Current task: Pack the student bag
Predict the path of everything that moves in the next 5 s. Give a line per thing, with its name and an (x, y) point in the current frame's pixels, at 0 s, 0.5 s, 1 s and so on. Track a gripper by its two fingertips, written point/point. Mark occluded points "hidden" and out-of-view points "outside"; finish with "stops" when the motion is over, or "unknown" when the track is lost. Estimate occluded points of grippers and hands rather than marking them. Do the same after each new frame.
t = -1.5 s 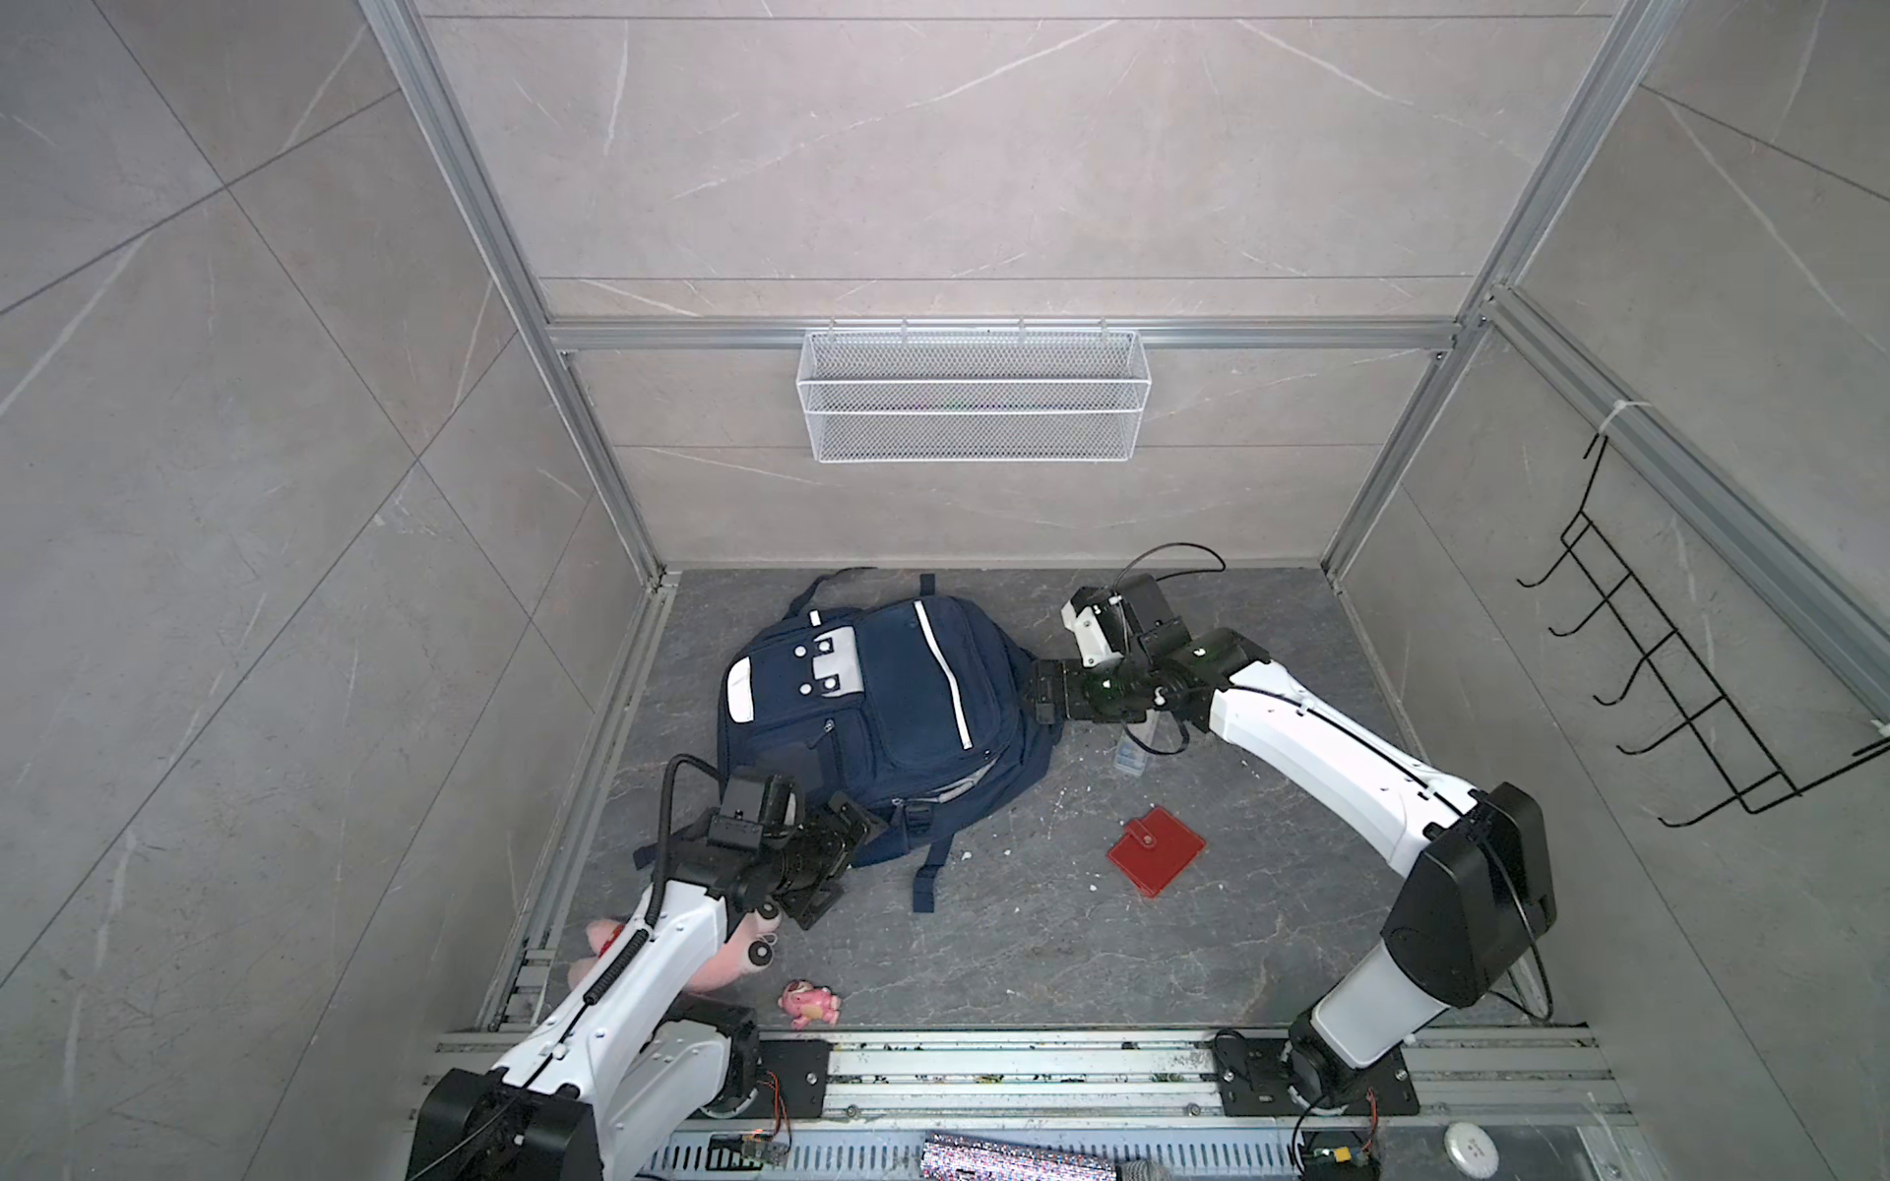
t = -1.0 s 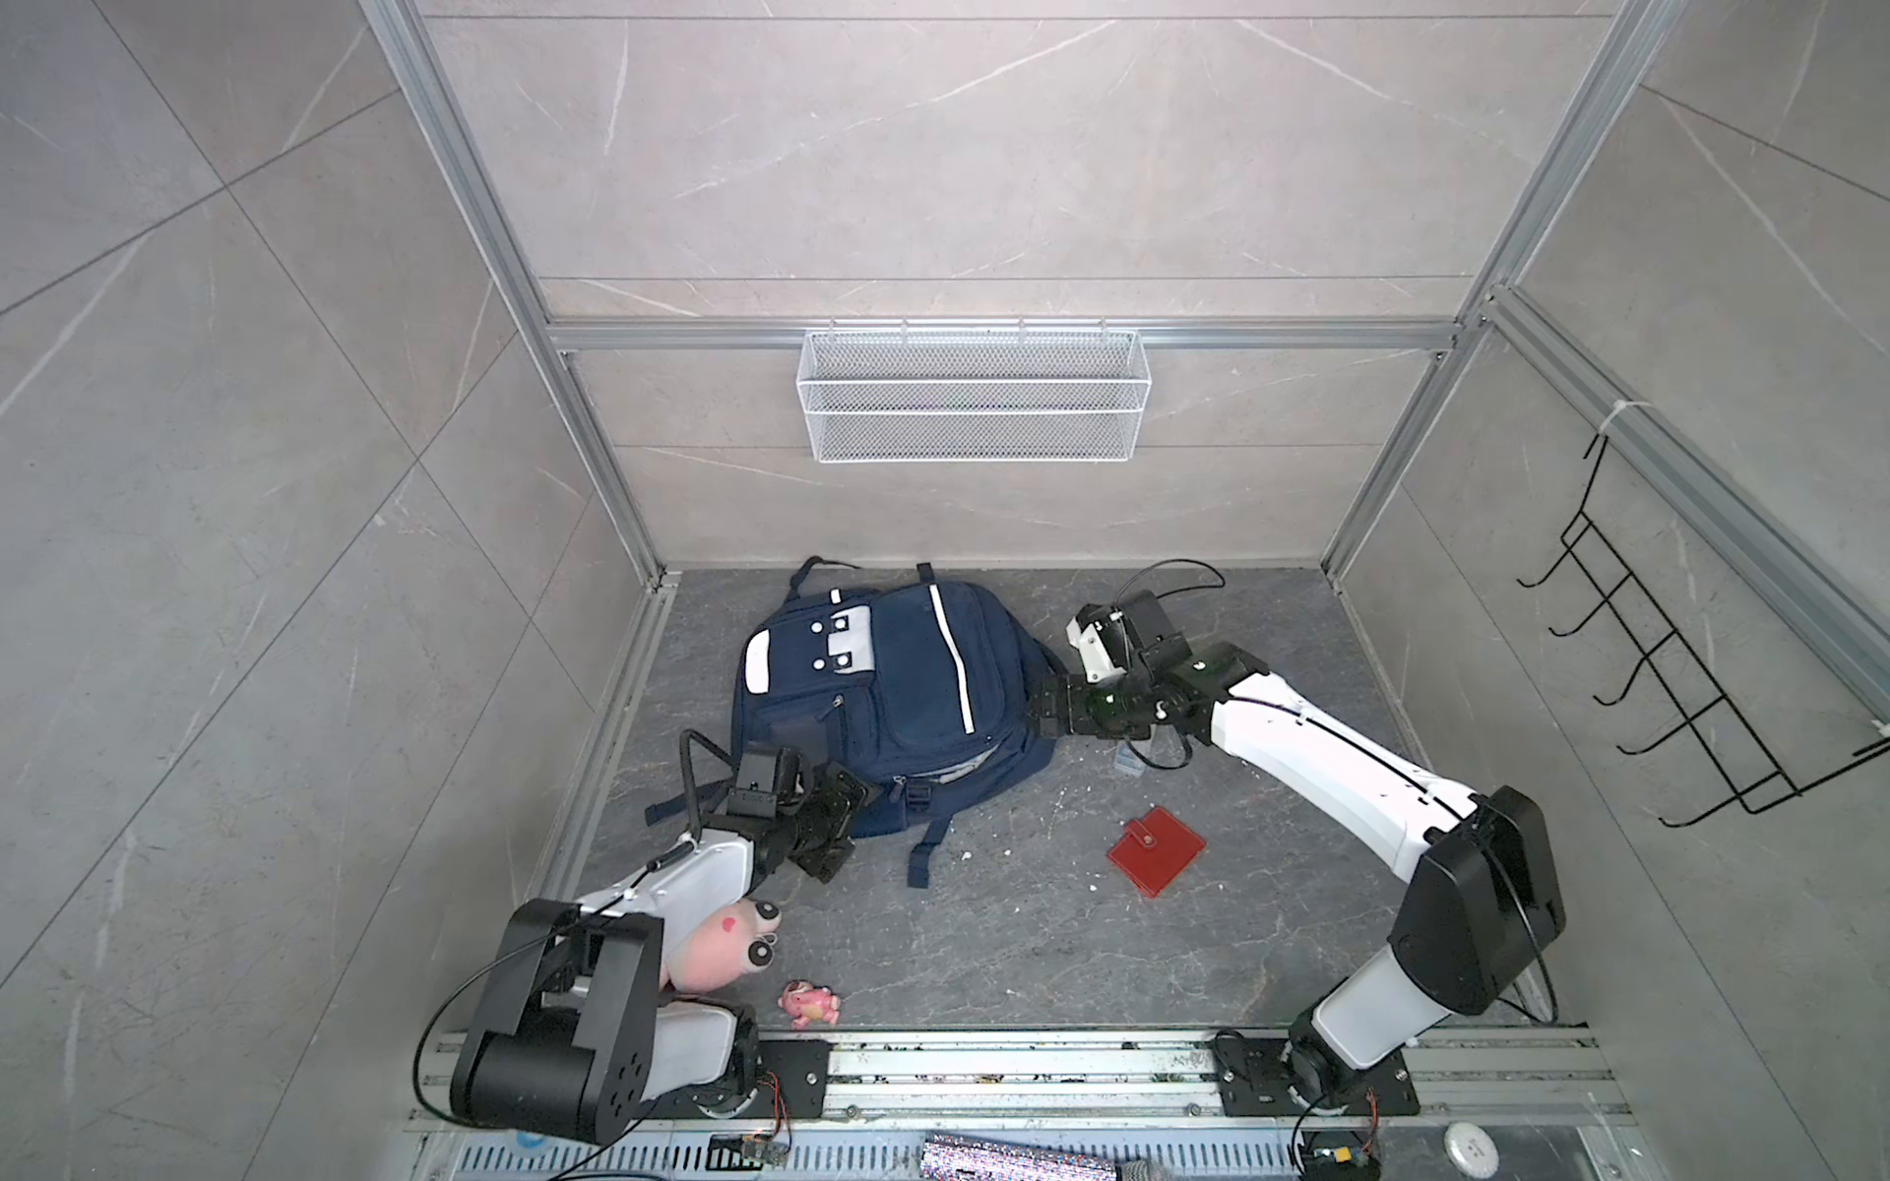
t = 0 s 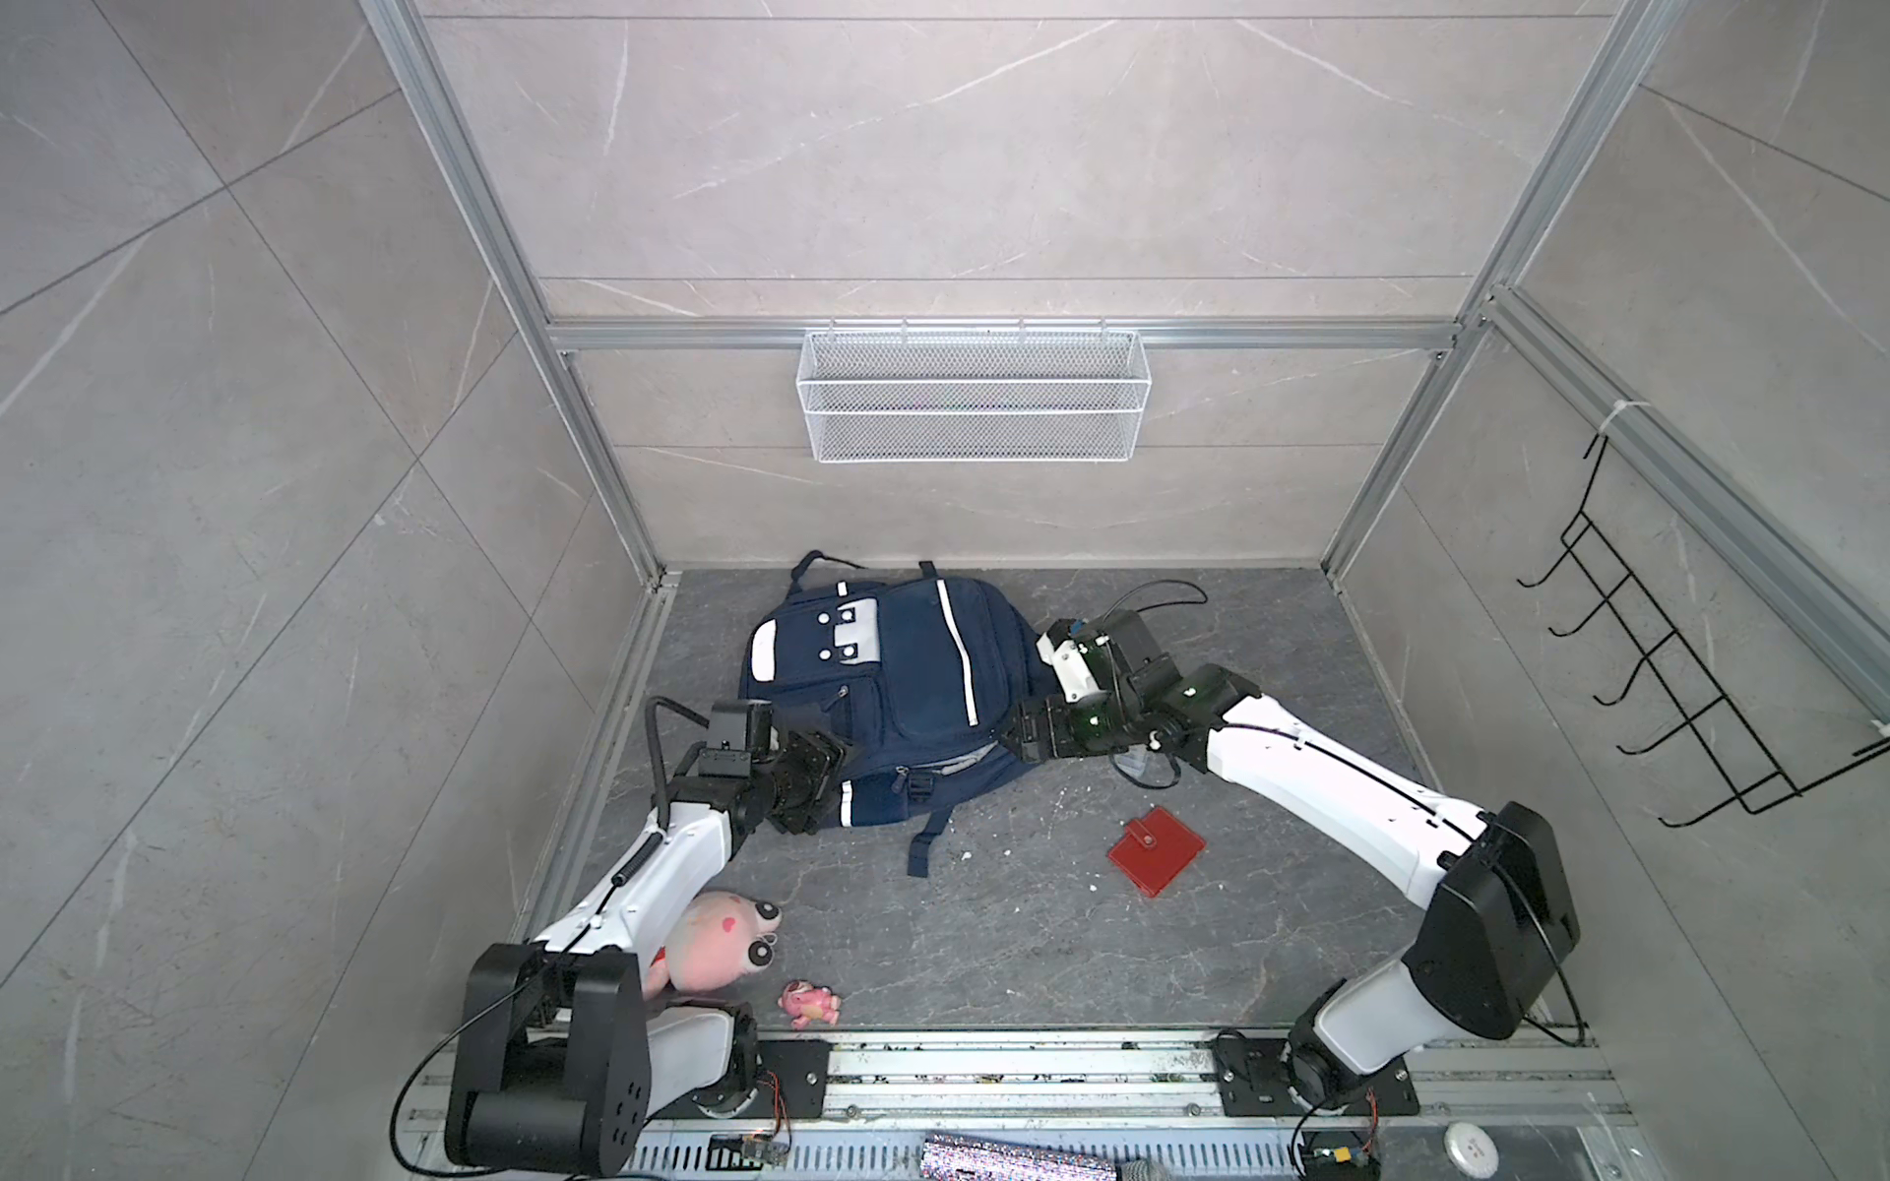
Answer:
navy blue backpack: (892, 694) (901, 692) (910, 690) (918, 688) (931, 685) (935, 685) (936, 685) (924, 683) stops
left gripper: (845, 753)/(818, 818) (852, 749)/(831, 806) (858, 745)/(844, 794) (865, 741)/(856, 782) (880, 734)/(871, 770) (883, 732)/(874, 766) (883, 732)/(874, 765) (856, 729)/(848, 761) (823, 700)/(816, 725) (840, 691)/(815, 740) (907, 735)/(874, 803)
right gripper: (1010, 726)/(1019, 747) (980, 733)/(991, 754) (951, 740)/(964, 761) (921, 747)/(936, 768) (939, 749)/(953, 763) (942, 753)/(957, 765) (946, 760)/(961, 771) (992, 756)/(1005, 765) (1019, 752)/(1031, 762) (983, 758)/(997, 772) (957, 768)/(972, 782)

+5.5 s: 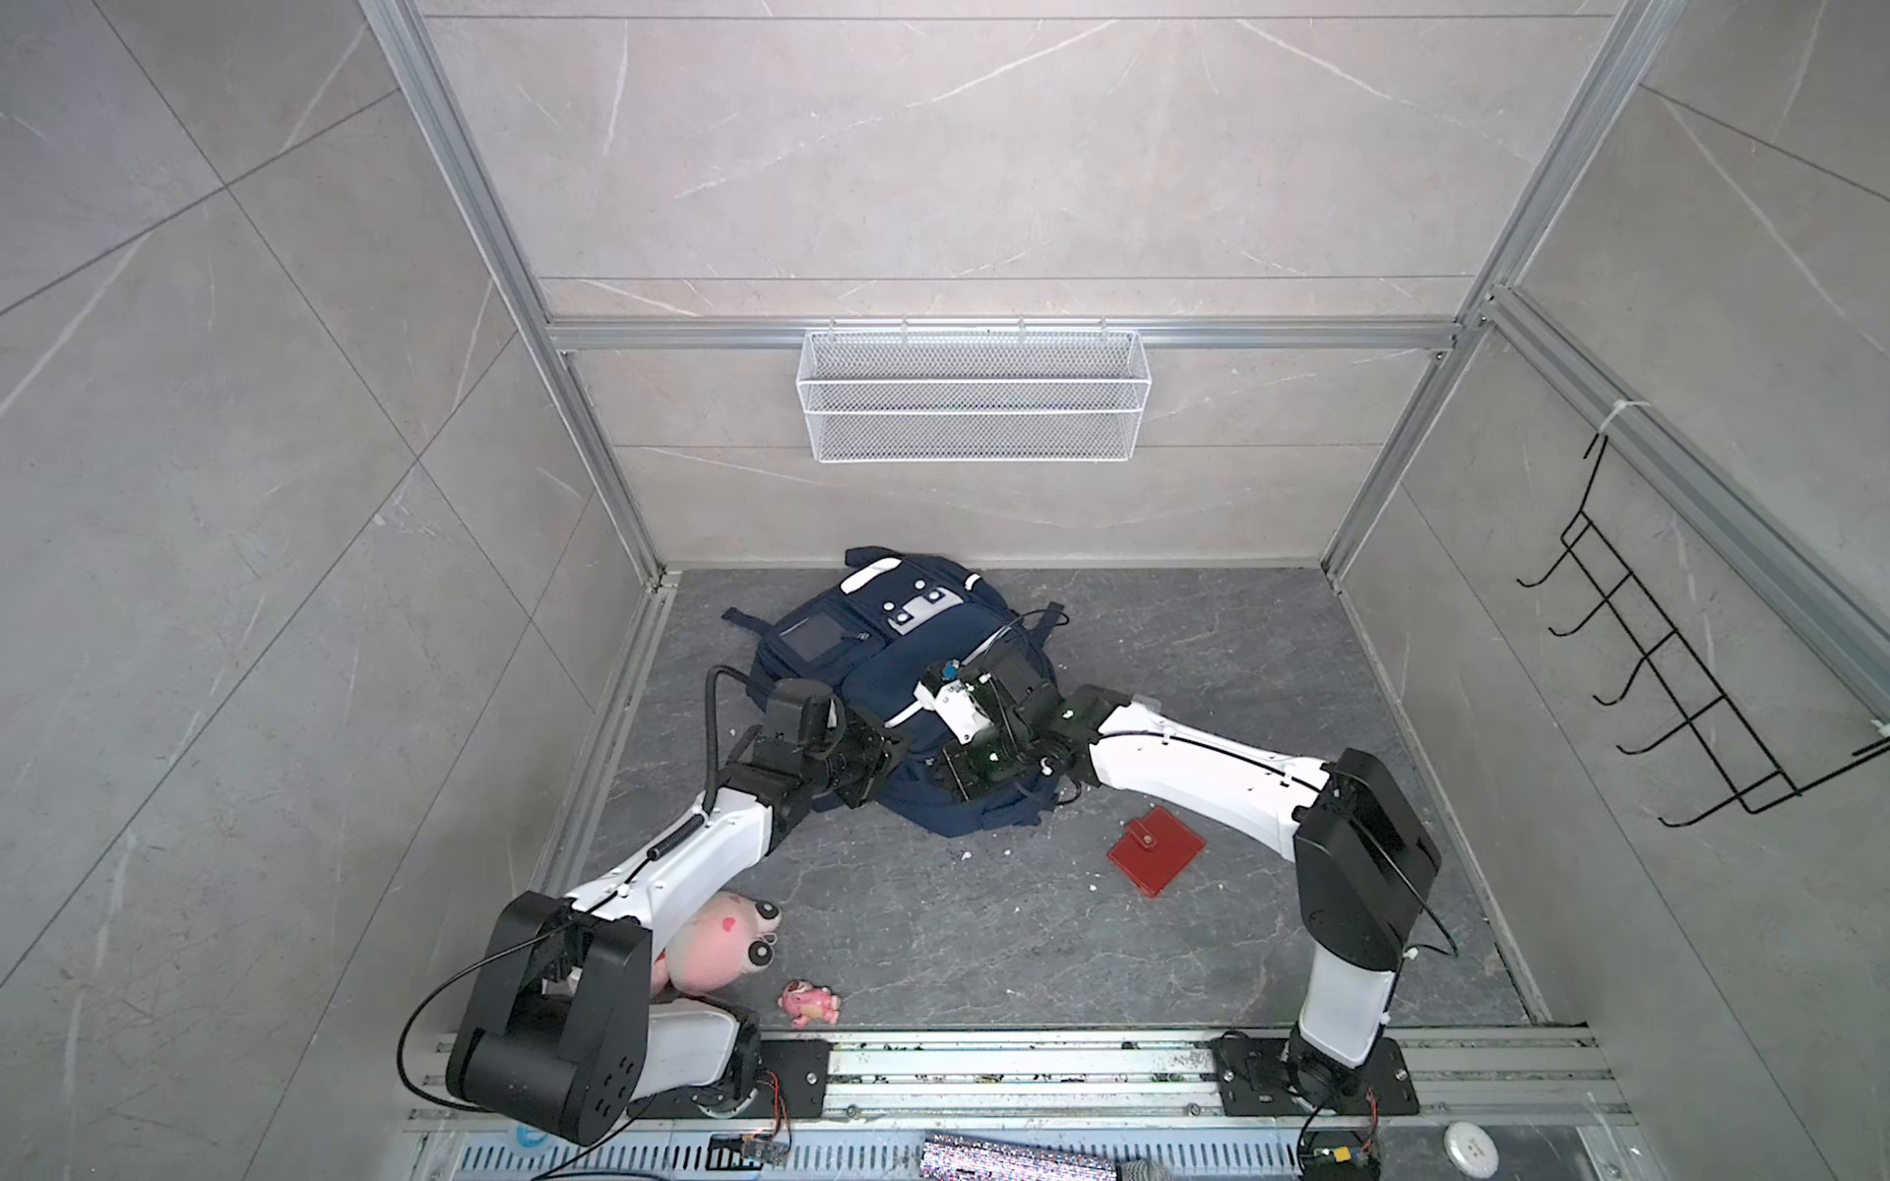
left gripper: (901, 747)/(883, 779) (862, 747)/(854, 765) (875, 740)/(866, 758) (888, 733)/(879, 751) (901, 726)/(892, 744) (894, 735)/(885, 752) (880, 738)/(871, 756) (868, 741)/(860, 758) (858, 746)/(852, 761) stops
right gripper: (942, 774)/(957, 791) (1010, 715)/(1019, 735) (986, 728)/(997, 748) (963, 742)/(976, 761) (939, 756)/(954, 774) (953, 762)/(967, 778) (990, 731)/(1003, 748) (1017, 706)/(1030, 722) (1028, 701)/(1043, 716) (1002, 702)/(1017, 717) (976, 724)/(993, 736)

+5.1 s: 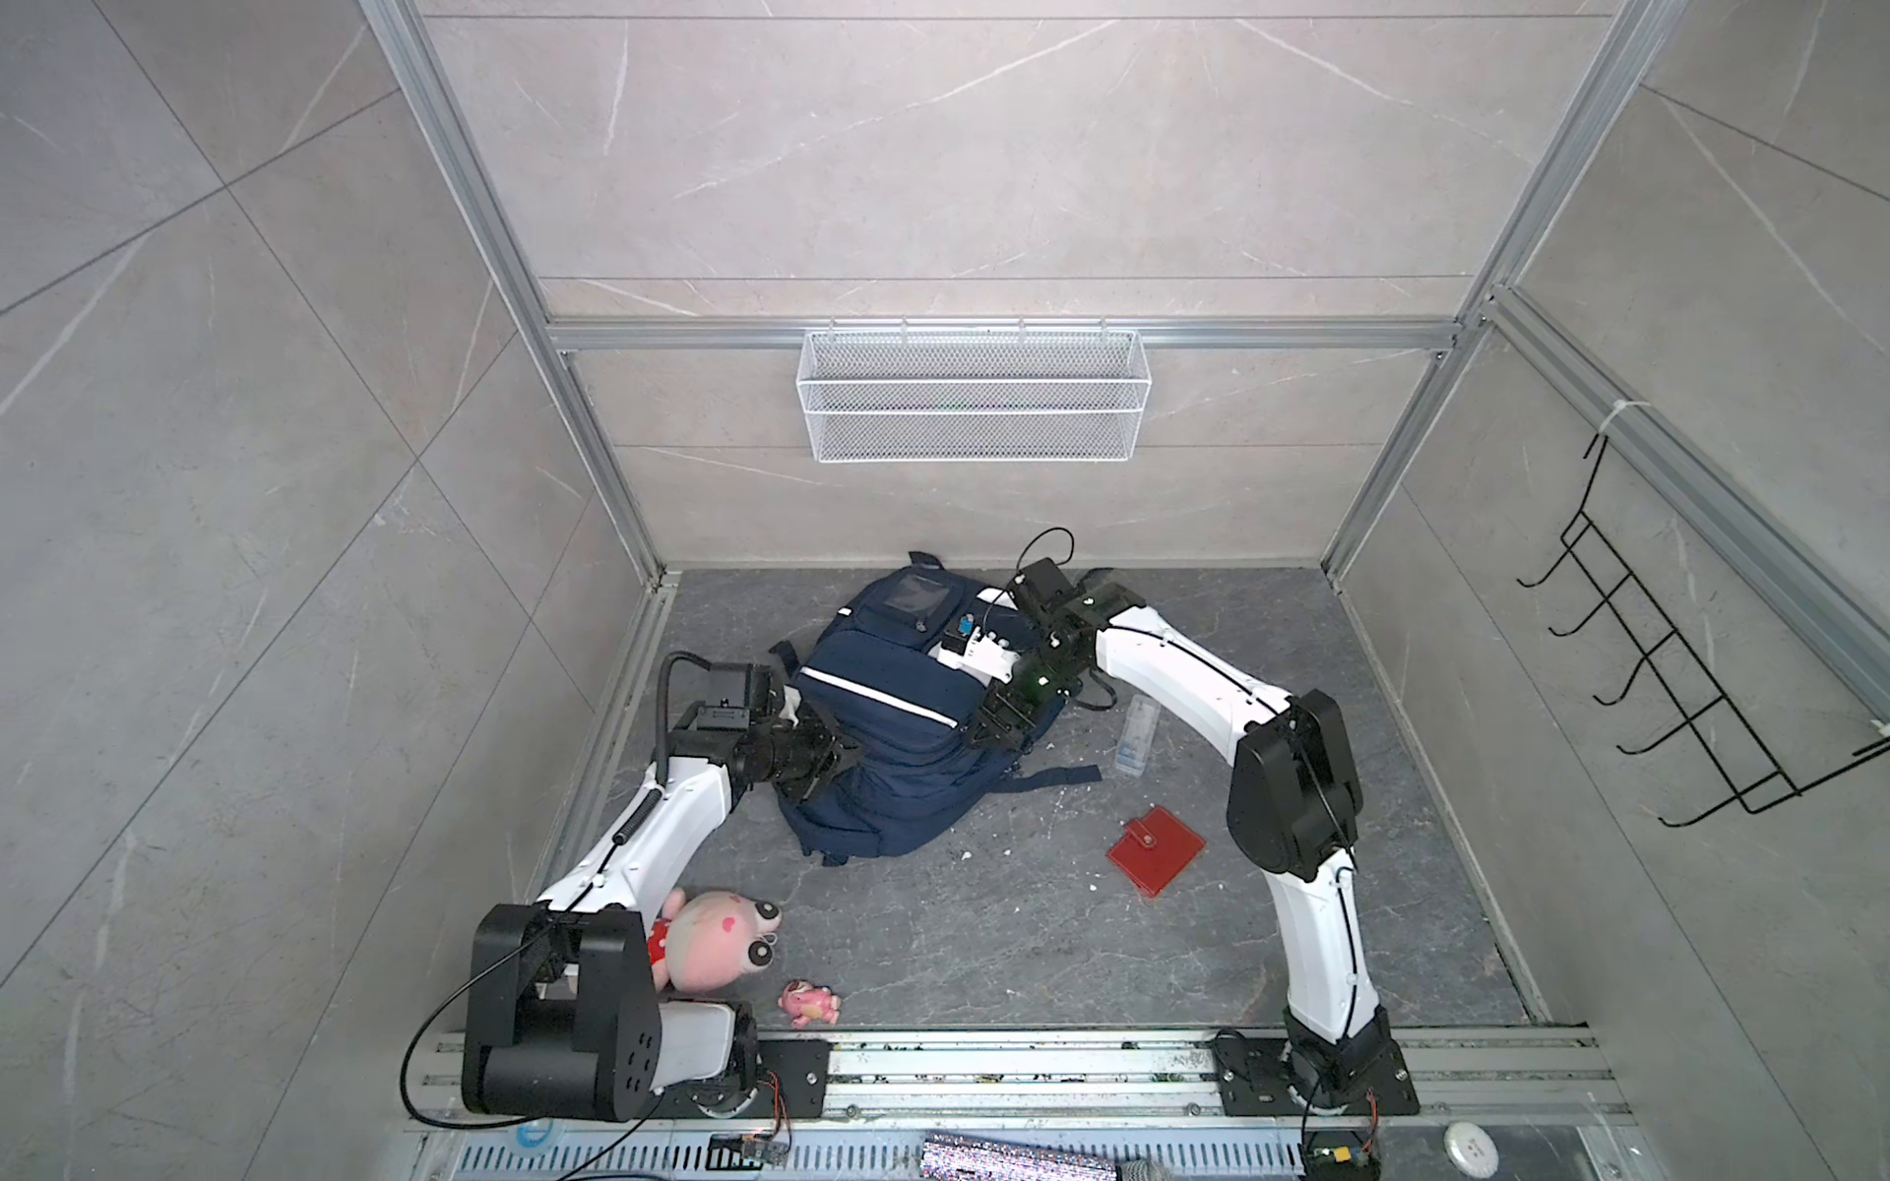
navy blue backpack: (912, 706) (910, 708) (908, 709) (910, 709) (913, 711) (916, 721) (921, 724) (926, 728) (933, 731) stops
left gripper: (856, 753)/(850, 768) (859, 755)/(853, 770) (858, 758)/(852, 772) (857, 762)/(851, 777) (860, 769)/(853, 785) (863, 776)/(849, 798) (866, 726)/(841, 759) (879, 663)/(846, 698) (882, 645)/(851, 677) (867, 686)/(843, 708) (858, 739)/(837, 759)
right gripper: (972, 729)/(989, 741) (967, 729)/(989, 743) (976, 738)/(1000, 753) (979, 760)/(1003, 775) (960, 791)/(987, 810) (957, 802)/(986, 823) (990, 795)/(1014, 818) (1013, 790)/(1034, 815) (1025, 783)/(1045, 811) (1037, 775)/(1057, 805) (1050, 765)/(1069, 792)

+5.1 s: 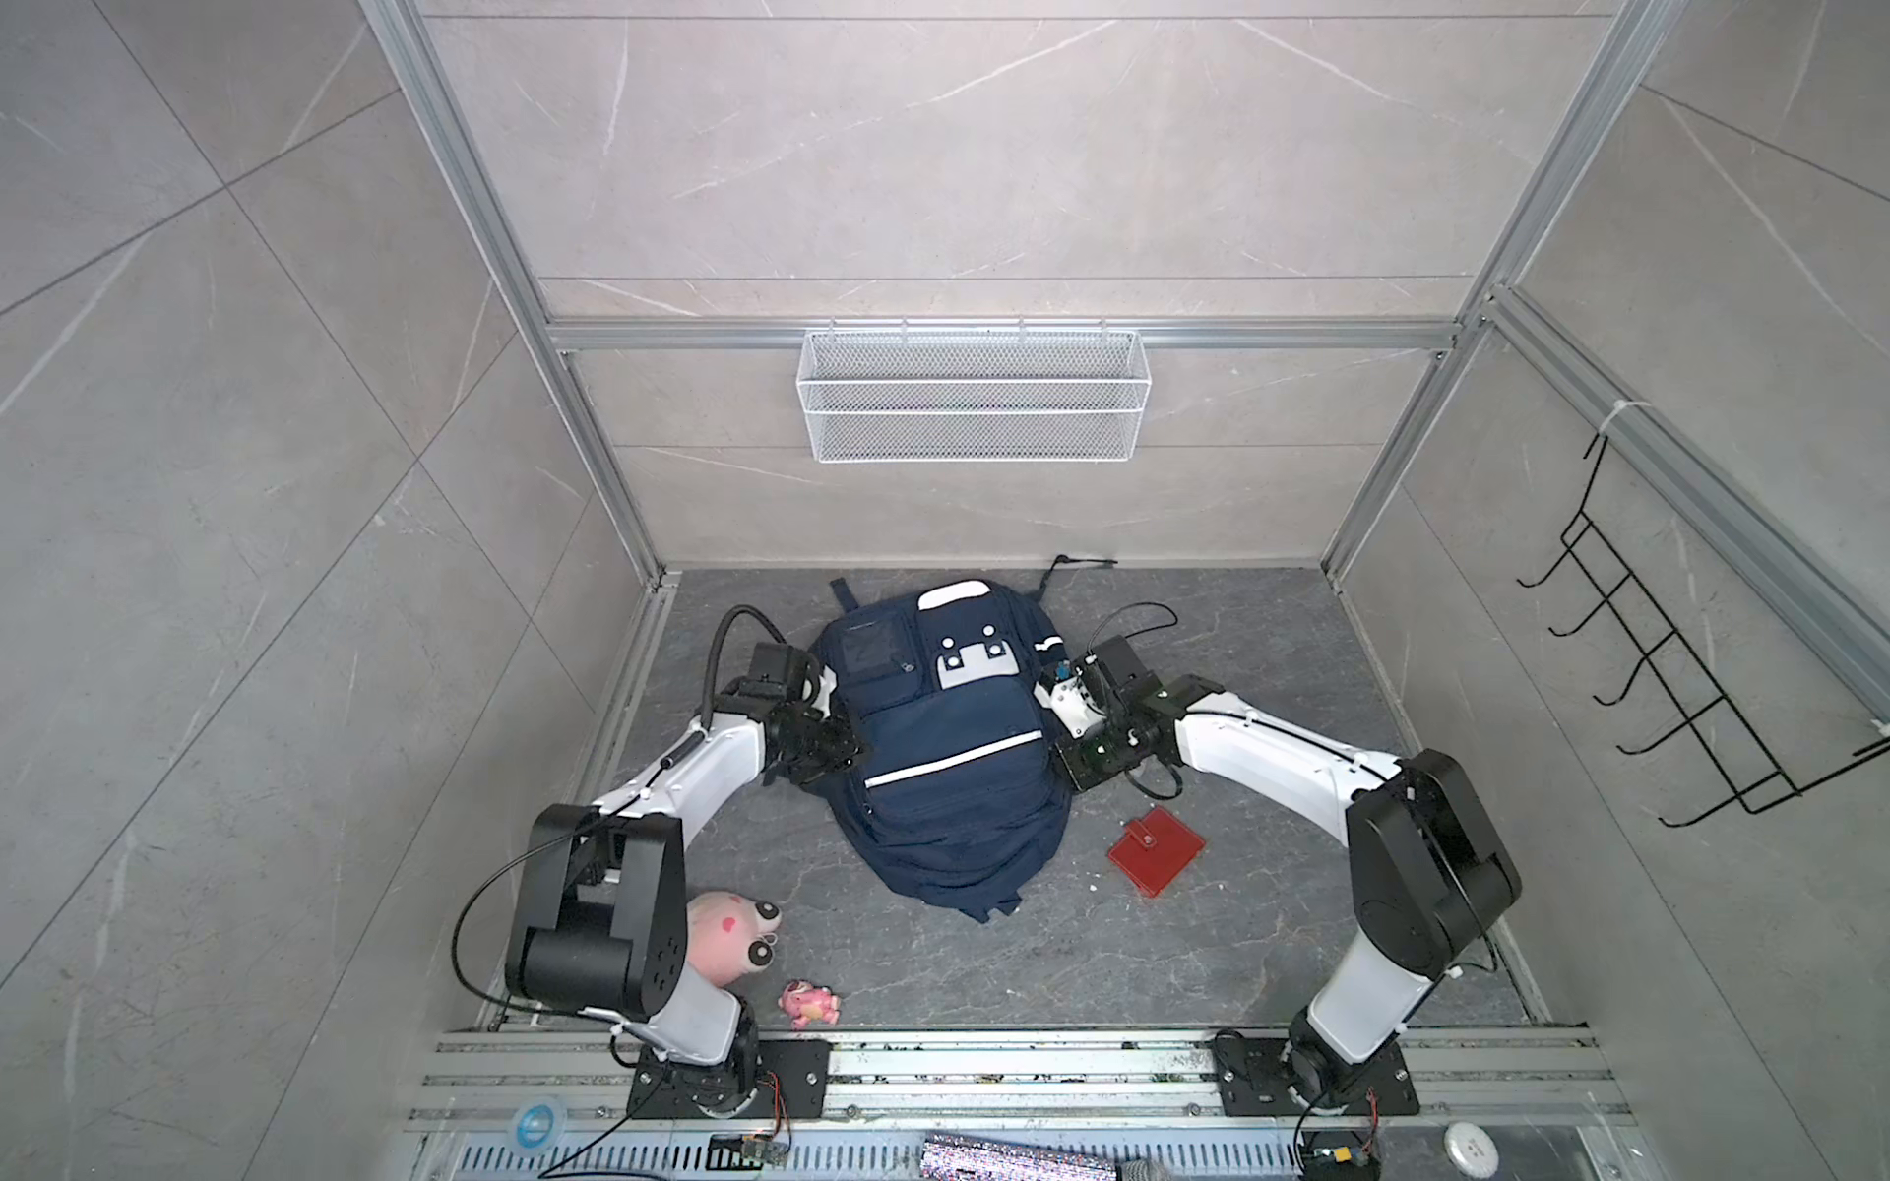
left gripper: (856, 753)/(836, 774) (880, 732)/(847, 774) (925, 684)/(887, 704) (927, 688)/(890, 707) (929, 692)/(893, 710) (929, 692)/(895, 712) (924, 687)/(895, 710) (918, 679)/(895, 706) (915, 682)/(891, 709) (908, 687)/(884, 716) (904, 691)/(880, 721)
right gripper: (1054, 762)/(1072, 788) (1057, 759)/(1075, 782) (1062, 763)/(1084, 787) (1067, 766)/(1090, 791) (1072, 769)/(1096, 795) (1061, 790)/(1085, 815) (1025, 819)/(1049, 841) (981, 833)/(1007, 853) (968, 828)/(994, 849) (954, 825)/(978, 846) (943, 822)/(966, 843)

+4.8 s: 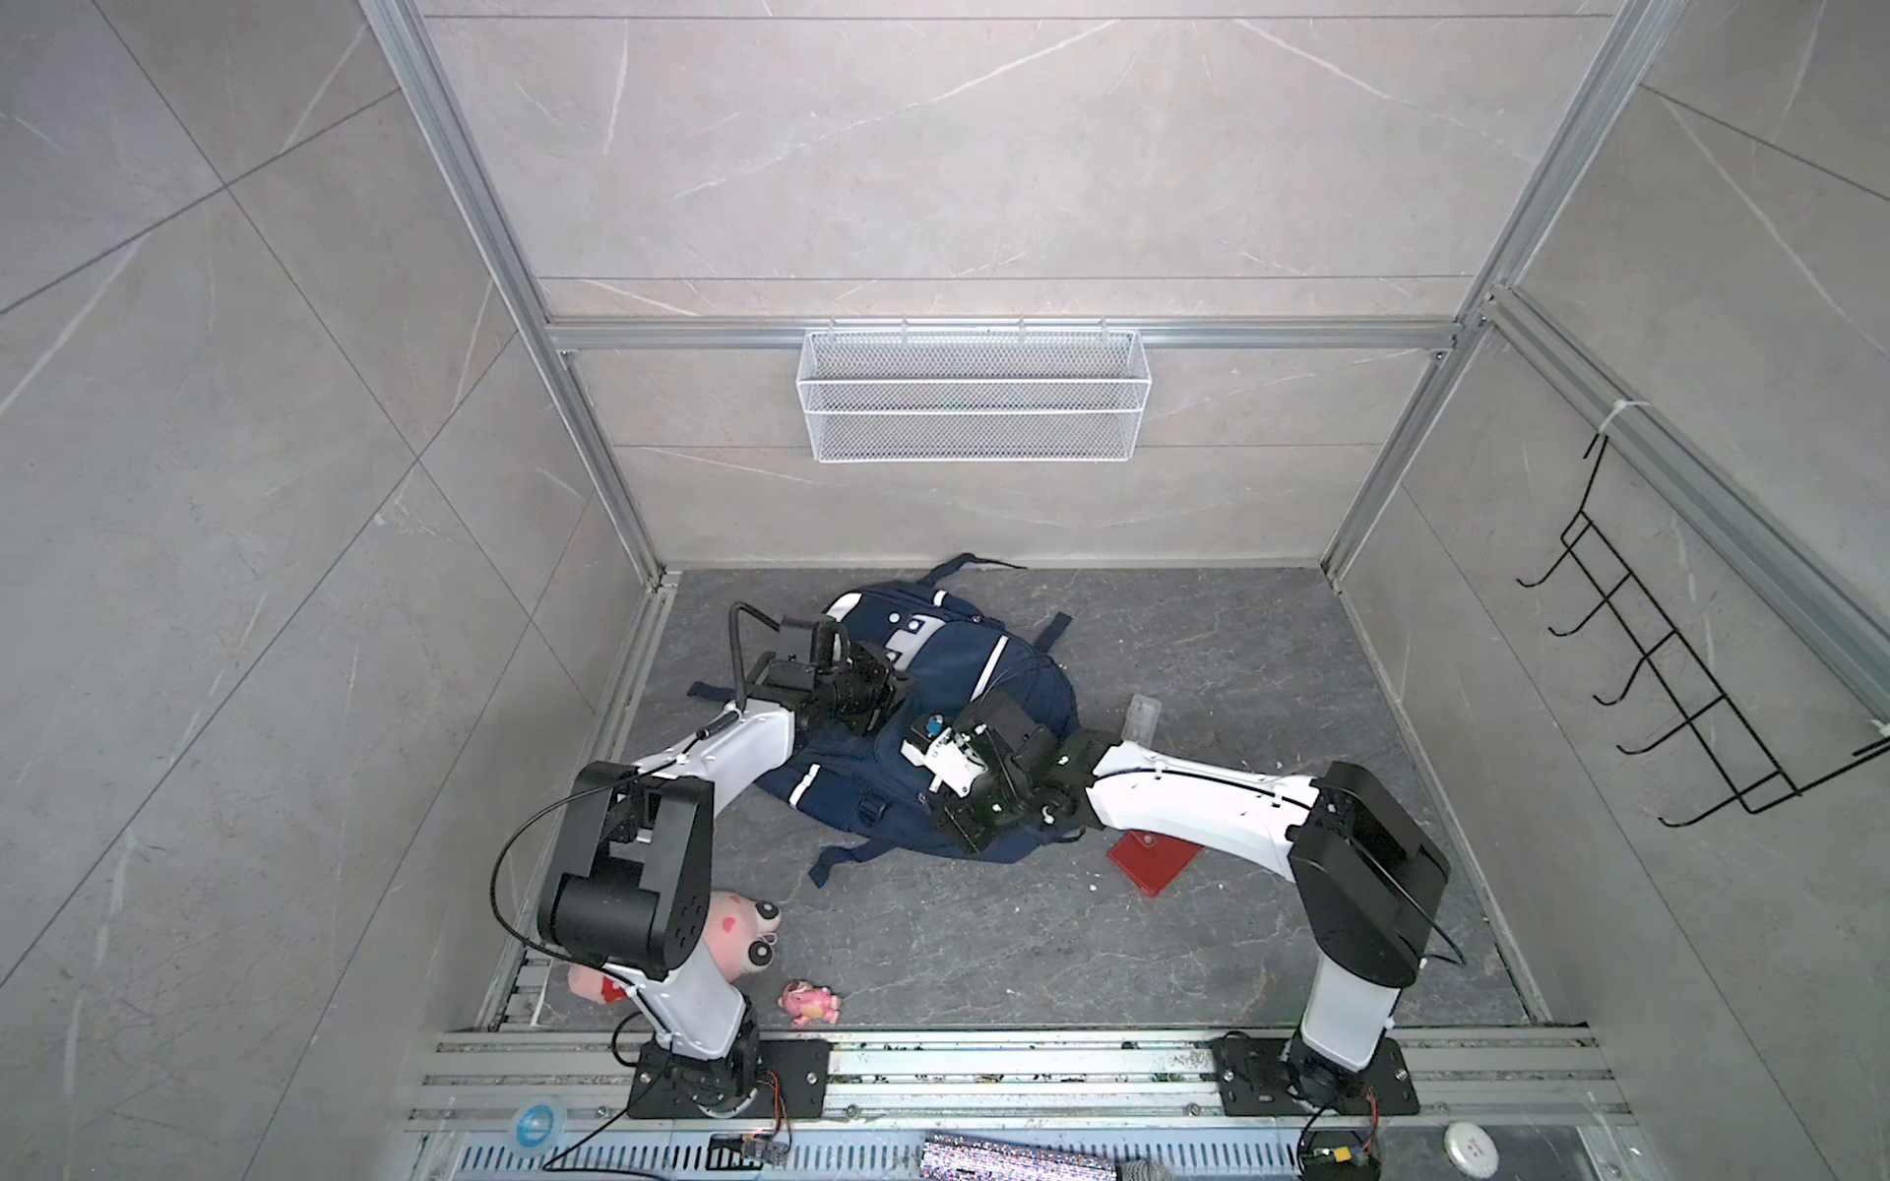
red wallet: (1155, 850) (1155, 850) (1155, 850) (1155, 850) (1155, 850) (1155, 850) (1155, 850) (1161, 846) (1168, 842) (1171, 832) (1182, 818)
left gripper: (904, 691)/(880, 720) (908, 691)/(882, 722) (914, 651)/(889, 686) (994, 656)/(973, 694) (1109, 729)/(1082, 751) (1128, 807)/(1091, 810) (1129, 818)/(1098, 818) (1135, 818)/(1105, 818) (1139, 818)/(1109, 818) (1142, 818)/(1112, 818) (1170, 761)/(1143, 772)
right gripper: (945, 824)/(969, 844) (952, 806)/(974, 835) (1034, 716)/(1047, 751) (1139, 666)/(1130, 704) (1175, 793)/(1239, 853) (1175, 825)/(1219, 887) (1168, 825)/(1199, 879) (1160, 817)/(1192, 868) (1166, 819)/(1188, 853) (1175, 819)/(1187, 838) (1185, 809)/(1194, 821)

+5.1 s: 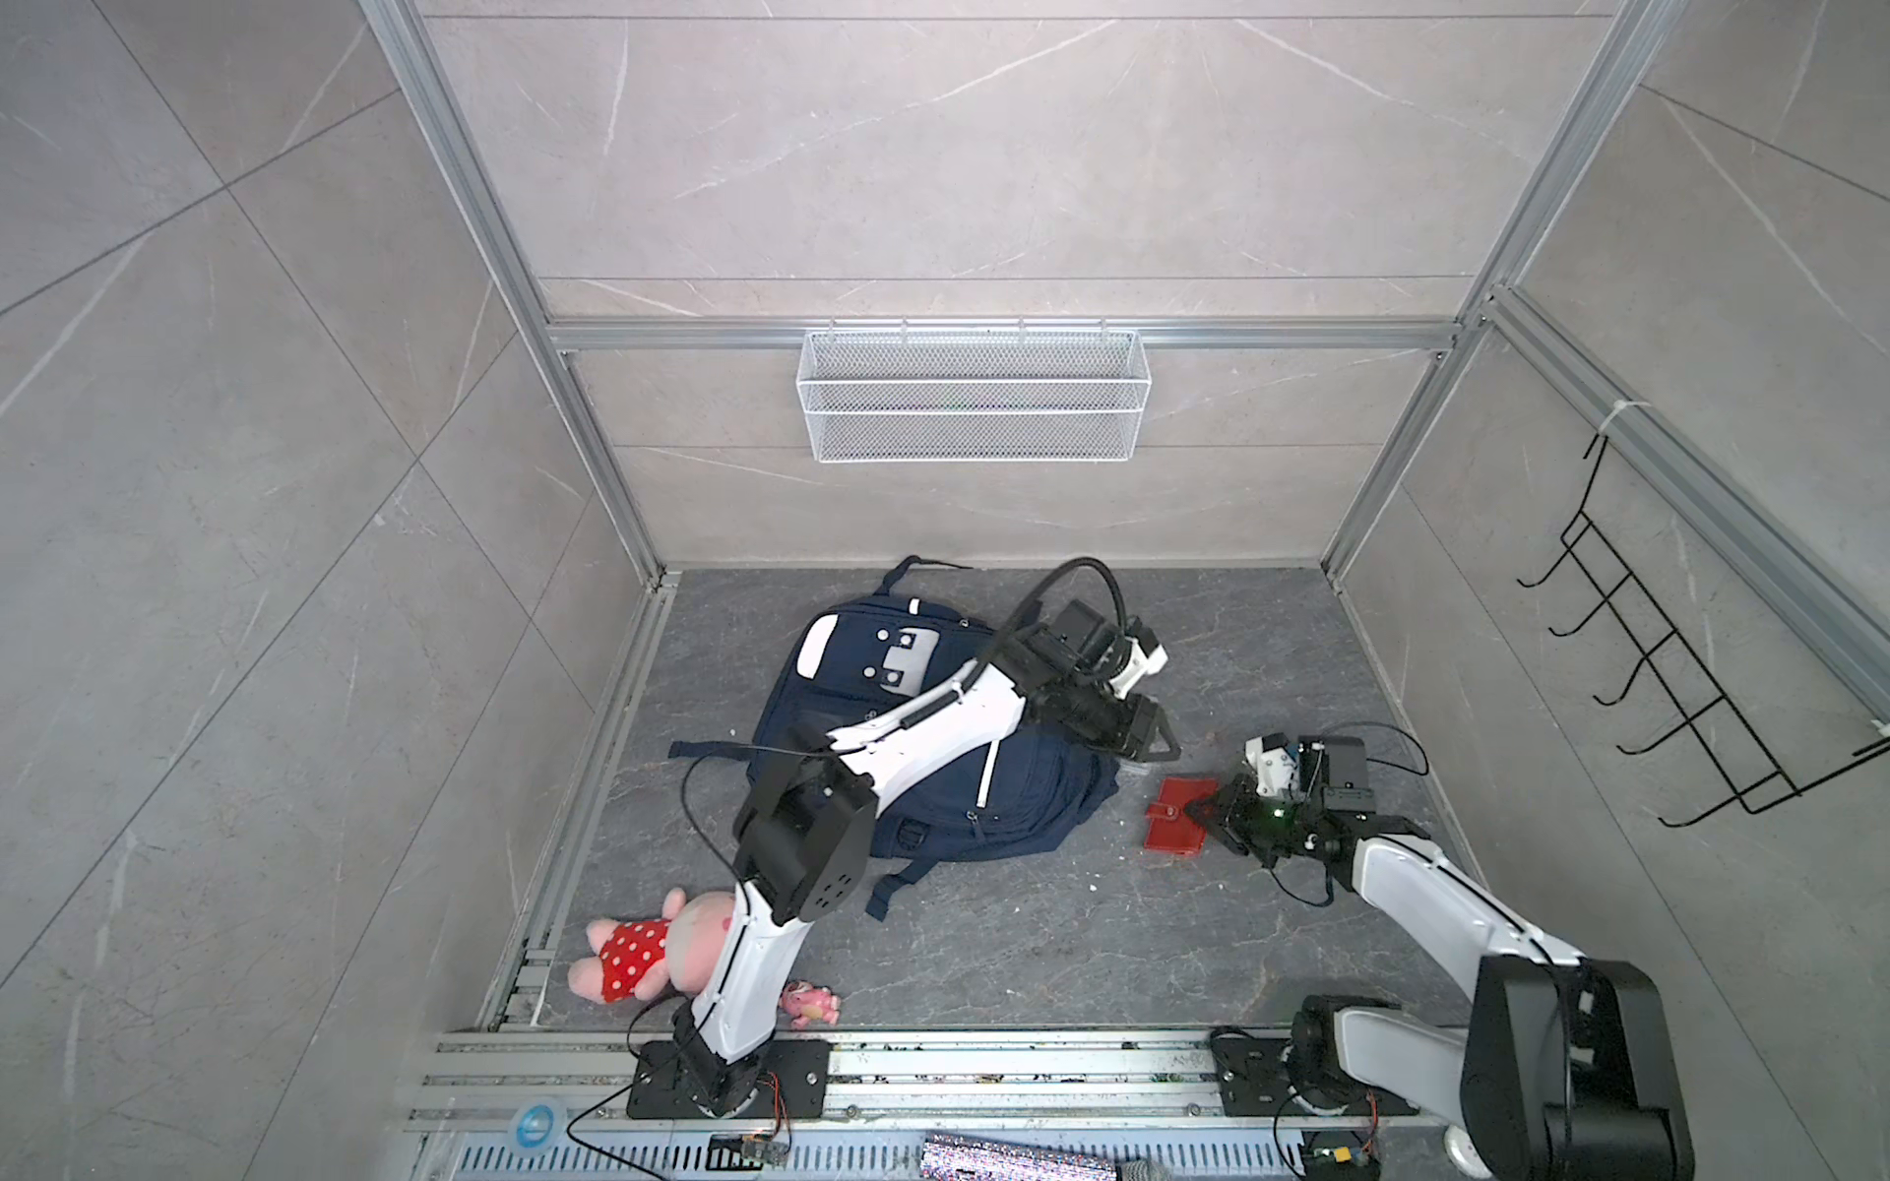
red wallet: (1184, 815) (1192, 740) (1167, 709) (1139, 707) (1135, 703) (1139, 718) (1112, 708) (1051, 700) hidden hidden hidden
left gripper: (1178, 744)/(1152, 759) (1040, 658)/(1013, 681) (1001, 683)/(974, 703) (999, 697)/(971, 710) (1014, 707)/(982, 717) (1003, 709)/(983, 717) (981, 670)/(973, 682) (987, 643)/(981, 655) stops
right gripper: (1187, 806)/(1196, 818) (1198, 728)/(1204, 740) (1167, 697)/(1173, 709) (1139, 696)/(1145, 707) (1135, 691)/(1140, 703) (1142, 706)/(1148, 718) (1115, 696)/(1121, 708) (1049, 688)/(1055, 700) (1015, 694)/(1018, 706) stops

